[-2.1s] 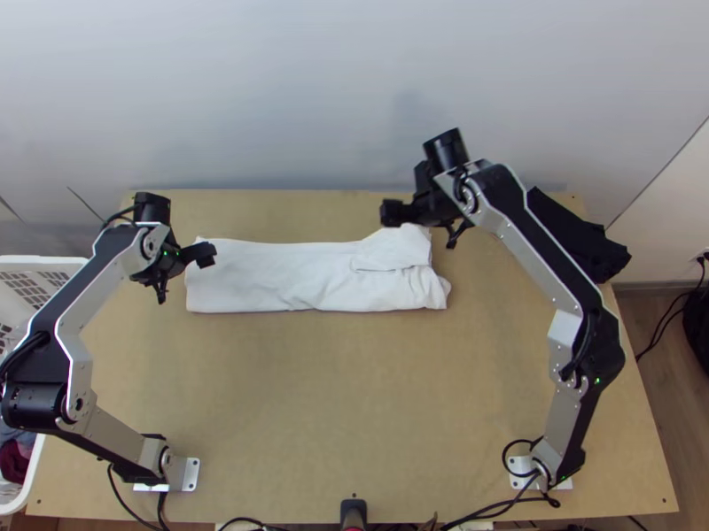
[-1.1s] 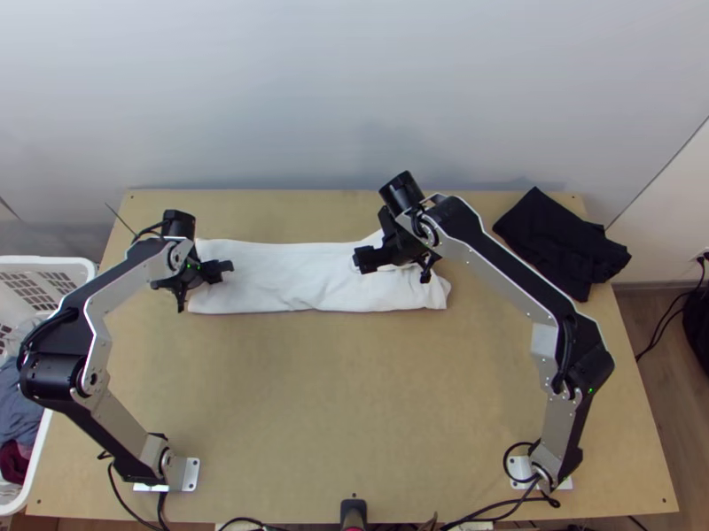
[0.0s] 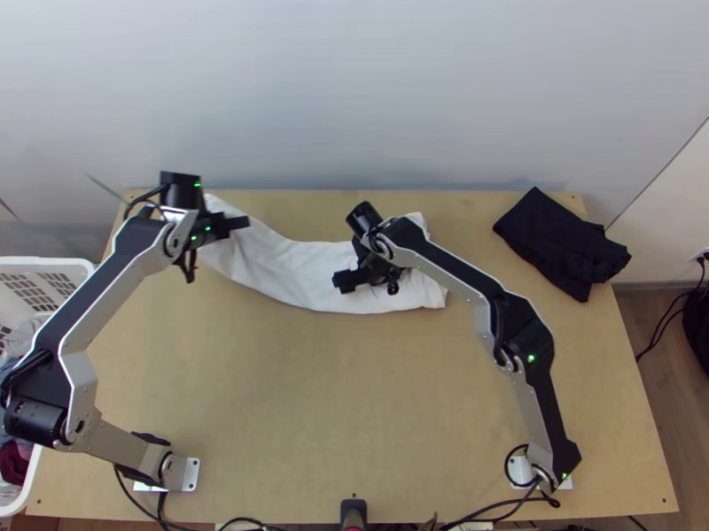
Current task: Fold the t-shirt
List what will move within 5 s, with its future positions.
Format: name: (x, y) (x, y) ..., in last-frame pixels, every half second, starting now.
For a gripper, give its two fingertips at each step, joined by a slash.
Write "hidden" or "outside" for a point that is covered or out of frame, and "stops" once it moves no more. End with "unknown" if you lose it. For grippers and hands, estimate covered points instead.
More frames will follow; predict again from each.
white t-shirt: (325, 265) (345, 260) (365, 257) (381, 261) (388, 269) stops
robot's left gripper: (221, 226)/(222, 226) (269, 213)/(271, 213) (324, 204)/(325, 204) (397, 234)/(399, 234) (424, 272)/(425, 273) (387, 243)/(423, 255) (310, 242)/(348, 248) (309, 257)/(344, 262) (312, 257)/(347, 261) (315, 261)/(348, 265) (302, 259)/(335, 262)
robot's right gripper: (342, 291)/(372, 283) (358, 274)/(388, 270) (387, 238)/(421, 239) (441, 228)/(474, 236) (452, 232)/(485, 241) (441, 238)/(476, 250) (377, 251)/(412, 257) (393, 292)/(426, 295) (395, 252)/(429, 255) (384, 274)/(418, 274) (420, 279)/(454, 280)

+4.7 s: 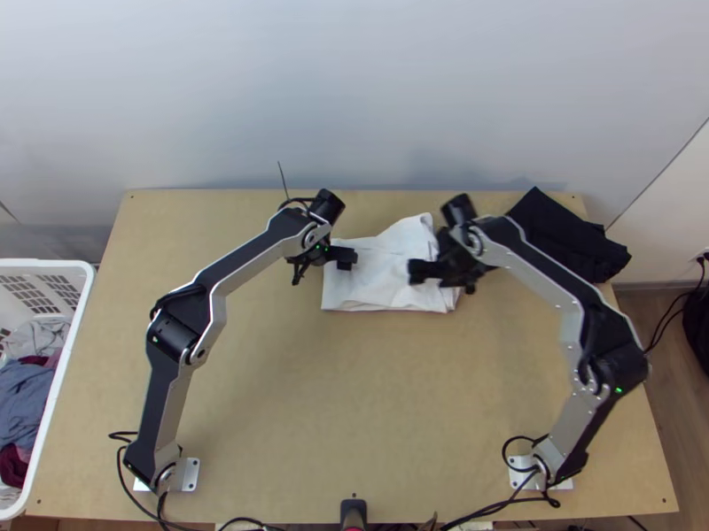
white t-shirt: (393, 270) (391, 268) (388, 267) (388, 266) (389, 265) (390, 261) (395, 249) (468, 225) (541, 202) (566, 210) (574, 217)
robot's left gripper: (310, 261)/(343, 265) (297, 246)/(330, 248) (277, 211)/(315, 207) (257, 202)/(296, 196) (249, 202)/(289, 195) (240, 203)/(281, 195) (226, 198)/(267, 188) (216, 198)/(258, 186) (209, 204)/(251, 193) (203, 211)/(244, 199) (184, 217)/(226, 204)
robot's right gripper: (407, 283)/(441, 284) (403, 277)/(439, 273) (375, 303)/(406, 282) (368, 313)/(394, 287) (372, 309)/(395, 287) (385, 290)/(387, 289) (381, 244)/(384, 244) (418, 191)/(421, 192) (547, 163)/(549, 166) (610, 186)/(612, 189) (568, 191)/(570, 193)

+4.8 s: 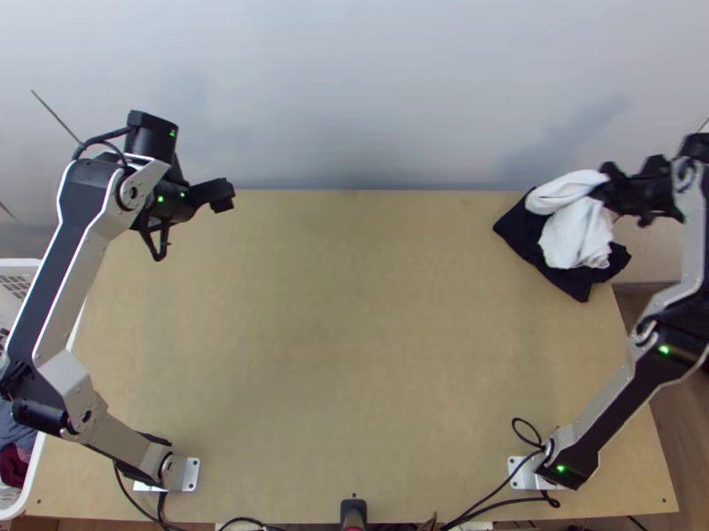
white t-shirt: (574, 220) (574, 212) (642, 214) (597, 218) (569, 227) (563, 230) (562, 229) (558, 228) (557, 228) (563, 230) (568, 232)
robot's left gripper: (187, 216)/(229, 204) (183, 218)/(224, 204) (189, 221)/(230, 208) (183, 227)/(224, 213) (161, 231)/(201, 215) (169, 228)/(208, 212) (166, 229)/(206, 212) stops
robot's right gripper: (582, 193)/(584, 195) (590, 181)/(591, 184) (670, 184)/(671, 187) (612, 194)/(613, 196) (546, 218)/(551, 222) (579, 194)/(604, 220) (587, 228)/(608, 259) (568, 242)/(589, 271) (567, 242)/(570, 246) (602, 265)/(604, 267) (600, 244)/(614, 261)

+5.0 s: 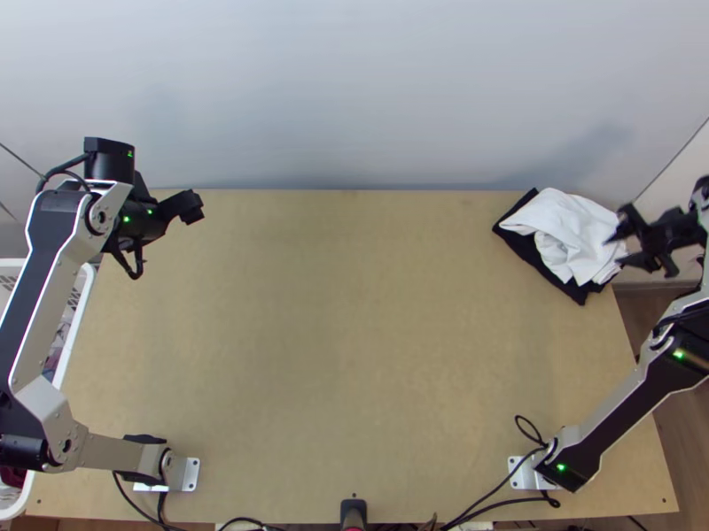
white t-shirt: (568, 232) (568, 233) (568, 234) (577, 239) (571, 230) (557, 231) (553, 231) (553, 230) (552, 230) (549, 230) (555, 233)
robot's left gripper: (163, 232)/(201, 214) (164, 234)/(202, 216) (169, 239)/(206, 221) (175, 237)/(212, 220) stops
robot's right gripper: (600, 244)/(614, 261) (540, 192)/(564, 215) (529, 208)/(557, 224) (569, 233)/(571, 234) (547, 203)/(549, 205) (506, 220)/(529, 241) (557, 196)/(580, 225) (588, 239)/(609, 271) (581, 253)/(602, 282) (559, 243)/(580, 271) (557, 257)/(564, 265)

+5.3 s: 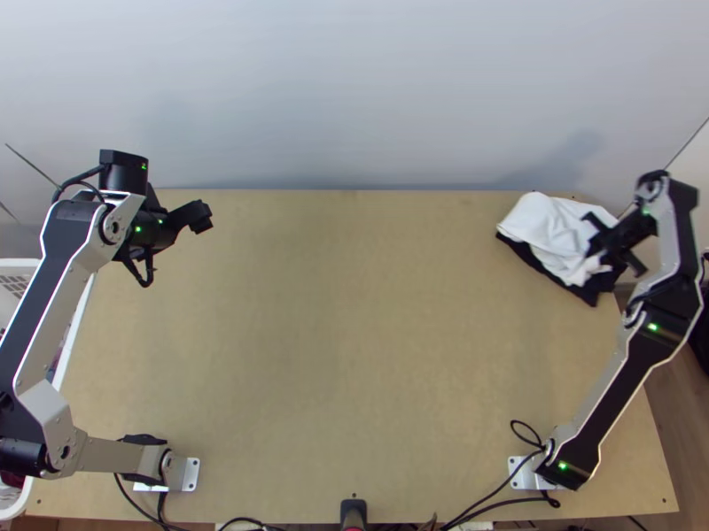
robot's left gripper: (173, 241)/(210, 223) (176, 236)/(213, 218) (175, 234)/(212, 216) (174, 234)/(211, 216) (169, 224)/(207, 205) (141, 238)/(184, 222) (127, 301)/(168, 287) (130, 321)/(173, 313) (149, 332)/(187, 325) (153, 335)/(190, 327) (154, 336)/(191, 328)
robot's right gripper: (587, 263)/(589, 265) (598, 255)/(618, 277) (570, 207)/(597, 234) (539, 231)/(566, 252) (552, 192)/(583, 216) (531, 221)/(578, 232) (501, 280)/(547, 284) (509, 301)/(552, 309) (513, 307)/(555, 314) (521, 318)/(565, 324) (533, 321)/(577, 330)

